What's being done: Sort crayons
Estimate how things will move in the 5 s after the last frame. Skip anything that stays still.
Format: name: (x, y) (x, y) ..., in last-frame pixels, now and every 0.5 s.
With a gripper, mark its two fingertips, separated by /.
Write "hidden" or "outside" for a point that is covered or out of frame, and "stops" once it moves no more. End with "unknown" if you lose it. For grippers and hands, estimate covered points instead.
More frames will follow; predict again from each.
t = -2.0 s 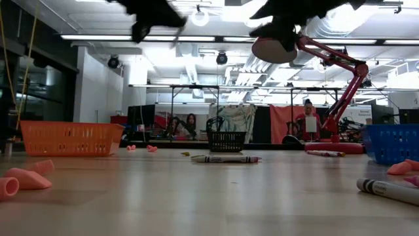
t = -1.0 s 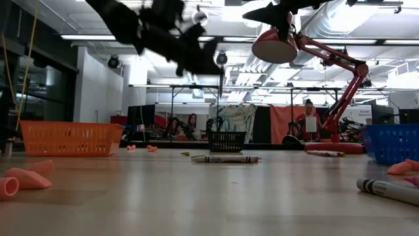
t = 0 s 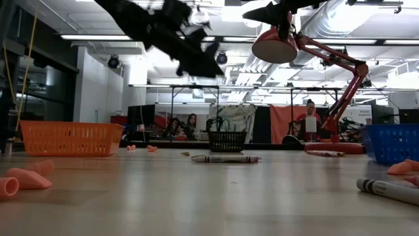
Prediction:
yellow crayon: hidden hidden hidden hidden hidden hidden hidden hidden (325, 52) (250, 29) (223, 35)
robot's left gripper: (216, 75)/(222, 72) (197, 14)/(199, 1) (193, 15)/(195, 2) (192, 19)/(195, 6) (192, 22)/(195, 10) (192, 22)/(195, 10) (192, 22)/(195, 10) (192, 22)/(195, 10) (194, 5)/outside (195, 1)/outside outside
robot's right gripper: (240, 1)/(242, 16) (240, 2)/(242, 17) outside/(242, 14) outside outside outside outside outside (356, 63)/(356, 63) (232, 24)/(232, 25) (227, 24)/(227, 24)

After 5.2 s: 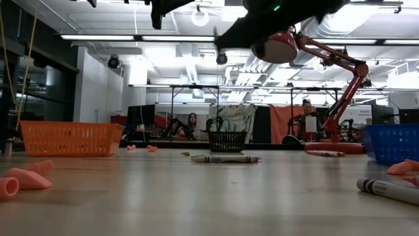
yellow crayon: (217, 43) (222, 94) hidden hidden hidden hidden hidden hidden hidden hidden hidden
yellow crayon: (213, 157) (213, 157) (213, 157) (213, 157) (213, 157) (213, 157) (213, 157) (213, 157) (213, 157) (218, 156) (215, 132)
robot's left gripper: outside outside outside outside (194, 10)/outside (192, 17)/(193, 5) (200, 80)/(199, 72) (198, 146)/(197, 145) (201, 155)/(200, 158) (199, 158)/(199, 158) (201, 142)/(201, 142)
robot's right gripper: (215, 50)/(215, 50) (223, 110)/(223, 110) (219, 112)/(225, 113) (225, 84)/(229, 90) (258, 54)/(260, 66) (239, 0)/(239, 19) outside/(243, 14) (246, 3)/(247, 19) (246, 5)/(247, 21) stops

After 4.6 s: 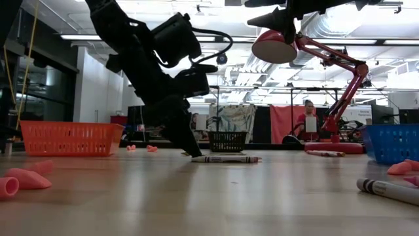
yellow crayon: (219, 156) (214, 126) (202, 50) (203, 14) (223, 80) (243, 143) (238, 156) stops
robot's left gripper: (199, 158)/(199, 158) (200, 131)/(200, 131) (187, 34)/(187, 34) (191, 14)/(191, 14) (215, 84)/(215, 84) (230, 98)/(230, 98) (203, 29)/(203, 29) (199, 81)/(199, 81) (222, 140)/(220, 140) (220, 152)/(217, 155) (220, 159)/(219, 160)
robot's right gripper: (245, 7)/(247, 22) (245, 6)/(247, 21) (245, 2)/(246, 17) outside/(246, 16) outside/(245, 9) outside/(246, 8) (244, 20)/(246, 33) (240, 32)/(242, 45) stops

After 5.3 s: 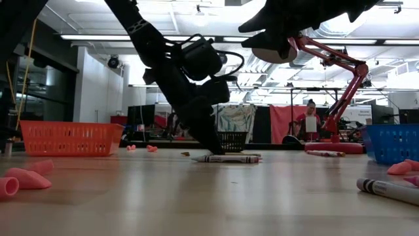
yellow crayon: (237, 155) (223, 90) (193, 25) (203, 42) (220, 89) hidden hidden hidden hidden hidden hidden
robot's left gripper: (220, 159)/(220, 159) (210, 92)/(210, 92) (182, 31)/(182, 31) (185, 28)/(185, 28) (216, 90)/(216, 90) (224, 118)/(225, 117) (224, 94)/(230, 88) outside outside (182, 2)/outside (182, 3)/outside
robot's right gripper: (240, 32)/(242, 45) (239, 31)/(241, 44) (234, 9)/(236, 24) (233, 6)/(235, 21) outside/(234, 10) outside/(234, 11) outside/(234, 9) outside/(234, 6) outside/(234, 12) (267, 57)/(272, 68) (331, 131)/(346, 132)

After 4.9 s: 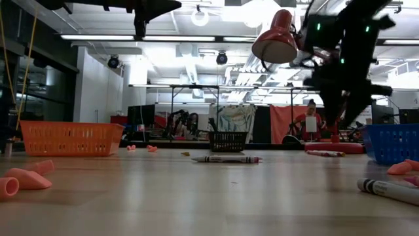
yellow crayon: (331, 153) (331, 153) (334, 153) (344, 154) (340, 154) (340, 154) (340, 154) (341, 154) (337, 146) (305, 98) (238, 22)
robot's left gripper: (182, 3)/outside (182, 3)/outside (182, 4)/outside (182, 4)/outside (182, 4)/outside (182, 5)/outside (182, 5)/outside (182, 4)/outside (182, 4)/outside outside outside
robot's right gripper: (331, 128)/(346, 128) (333, 140)/(348, 140) (331, 149)/(346, 148) (329, 153)/(343, 152) (331, 145)/(345, 145) (334, 149)/(348, 149) (336, 156)/(350, 156) (343, 160)/(347, 159) (348, 155)/(348, 155) (303, 105)/(303, 105) (238, 26)/(238, 26)

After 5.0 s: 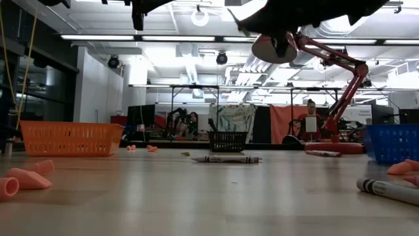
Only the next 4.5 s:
yellow crayon: (238, 22) (232, 29) hidden hidden hidden hidden hidden hidden hidden hidden
robot's left gripper: outside outside outside outside outside outside (182, 33)/(182, 23) (74, 104)/(63, 92) outside outside
robot's right gripper: (238, 26)/(238, 26) (231, 36)/(231, 36) (221, 106)/(221, 106) (227, 124)/(227, 124) (217, 123)/(228, 126) (241, 77)/(248, 86) (244, 51)/(249, 62) (248, 60)/(253, 69) (251, 61)/(254, 71) (249, 58)/(254, 71)

